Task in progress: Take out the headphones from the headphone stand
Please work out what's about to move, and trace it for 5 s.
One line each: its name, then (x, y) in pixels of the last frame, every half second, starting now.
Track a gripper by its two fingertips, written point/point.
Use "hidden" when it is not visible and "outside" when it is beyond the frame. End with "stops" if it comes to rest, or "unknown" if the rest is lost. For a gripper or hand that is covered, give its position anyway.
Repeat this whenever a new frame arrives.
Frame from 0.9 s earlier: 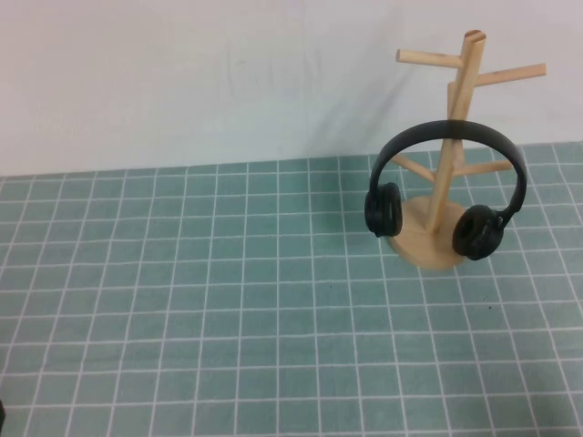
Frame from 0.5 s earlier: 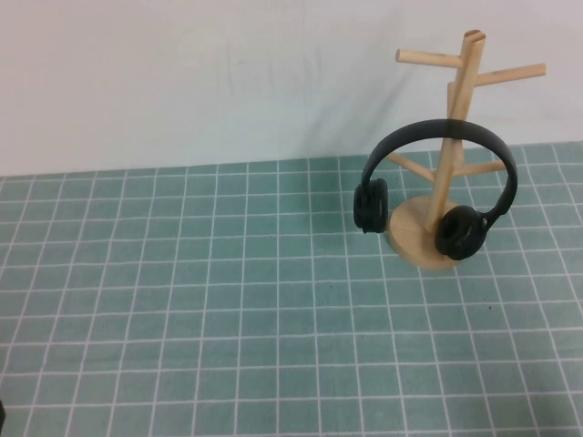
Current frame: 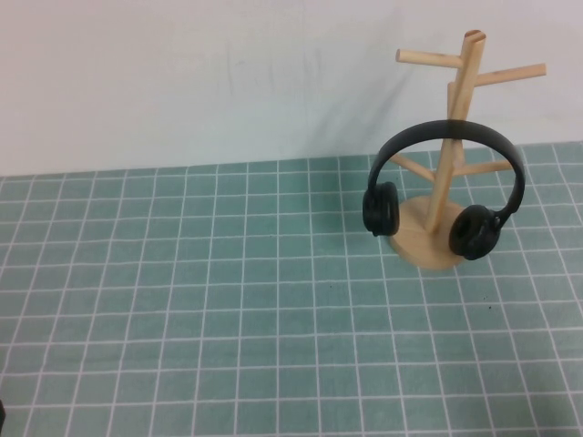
black robot gripper: outside outside outside outside outside (513, 228)/(554, 191) (489, 187)/(537, 150) (494, 175)/(539, 138) (469, 182)/(519, 127) (470, 158)/(496, 128) (472, 136)/(484, 122)

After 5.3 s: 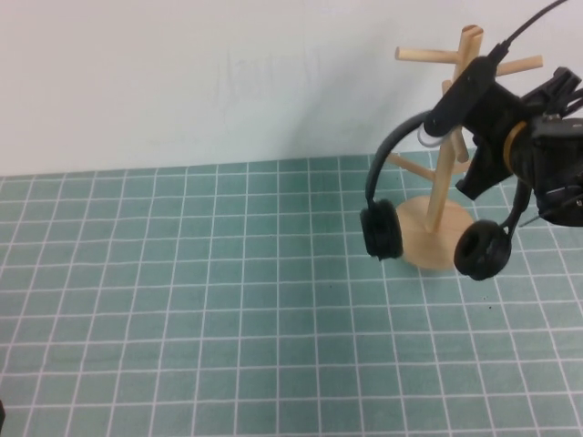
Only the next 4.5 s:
black headphones: (446, 192) (442, 228) (281, 326) (259, 355) (270, 361) stops
black robot gripper: (475, 124)/(482, 115) (472, 135)/(480, 126) (343, 229)/(351, 220) (306, 286)/(315, 277) (314, 294)/(330, 280) (340, 259)/(383, 223) outside outside outside outside

